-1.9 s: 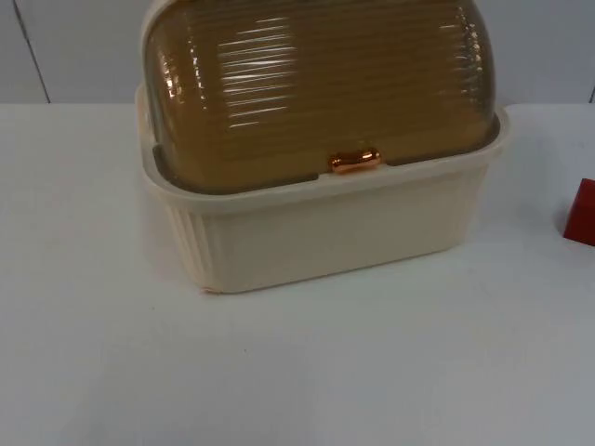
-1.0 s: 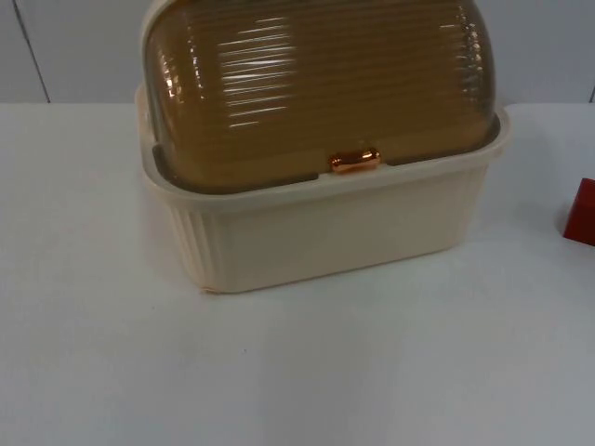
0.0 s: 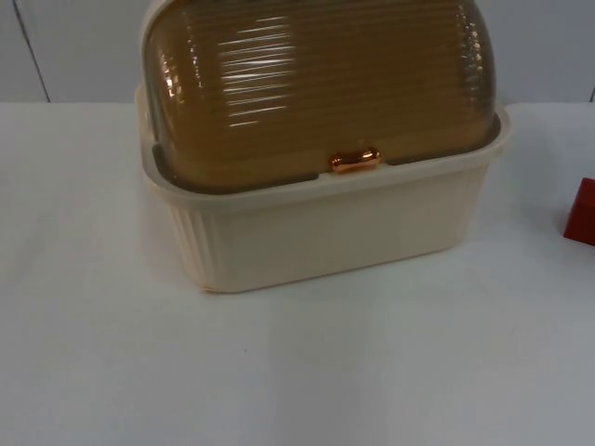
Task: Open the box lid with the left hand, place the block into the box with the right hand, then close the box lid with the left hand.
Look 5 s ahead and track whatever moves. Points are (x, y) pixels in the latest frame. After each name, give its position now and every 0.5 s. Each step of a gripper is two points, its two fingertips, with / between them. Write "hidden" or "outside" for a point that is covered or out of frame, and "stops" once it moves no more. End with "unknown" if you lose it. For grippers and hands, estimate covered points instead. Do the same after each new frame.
robot's left gripper: outside (139, 13)/(182, 133) (309, 100)/(299, 219) (357, 105)/(369, 220) (387, 138)/(396, 209) (388, 174)/(392, 204) (381, 179)/(381, 180) (381, 175)/(381, 176) (384, 181)/(384, 181) (371, 186)/(371, 186) (366, 181)/(366, 181)

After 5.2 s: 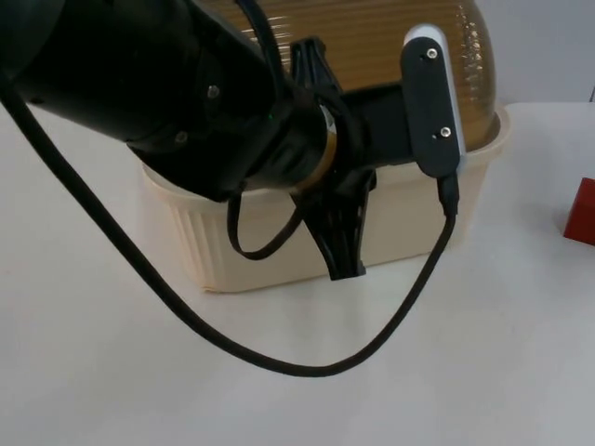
translucent brown ribbed box lid: (320, 85) (320, 80) (320, 59) (318, 41) (315, 32) (312, 24) stops
robot's left gripper: (360, 179)/(360, 179) (366, 177)/(366, 178) (346, 131)/(346, 131) (355, 75)/(355, 75) (315, 1)/(315, 2) outside outside outside outside outside outside

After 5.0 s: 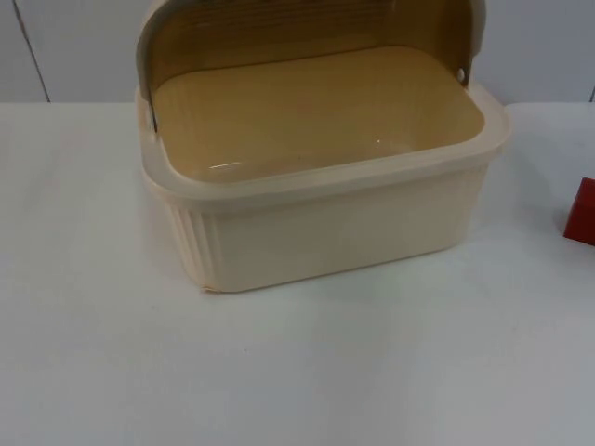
robot's right gripper: outside outside outside outside outside (577, 166)/outside (565, 212)/outside (581, 220)/outside outside outside outside

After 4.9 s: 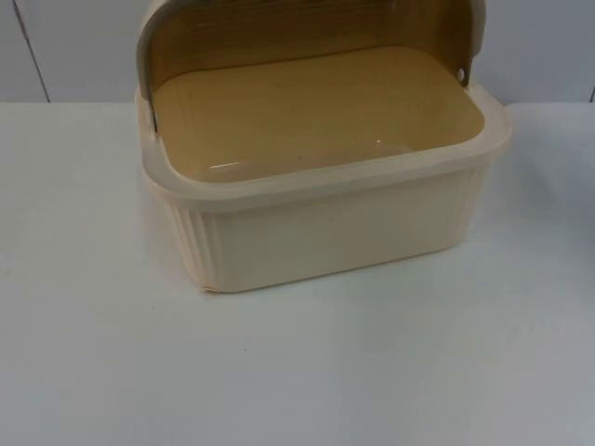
red block: hidden hidden hidden (426, 42) (393, 92) hidden hidden hidden hidden hidden hidden
robot's right gripper: outside outside (544, 69)/outside (407, 50)/(449, 36) (379, 109)/(416, 94) (361, 117)/(429, 92) (417, 35)/(501, 11) outside outside outside outside

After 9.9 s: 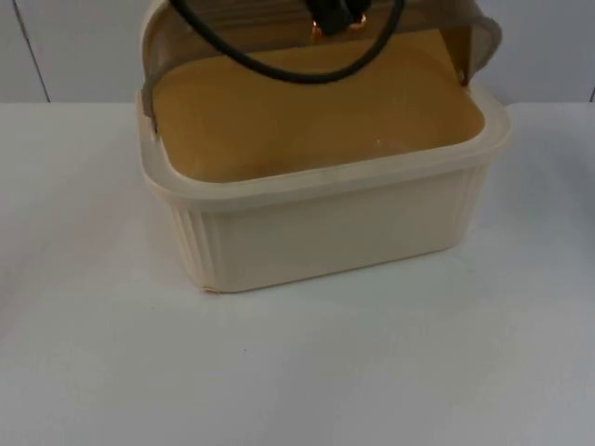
translucent brown ribbed box lid: (317, 20) (320, 83) stops
robot's left gripper: (368, 35)/(368, 35) (343, 166)/(343, 166) outside outside outside outside outside outside outside outside outside

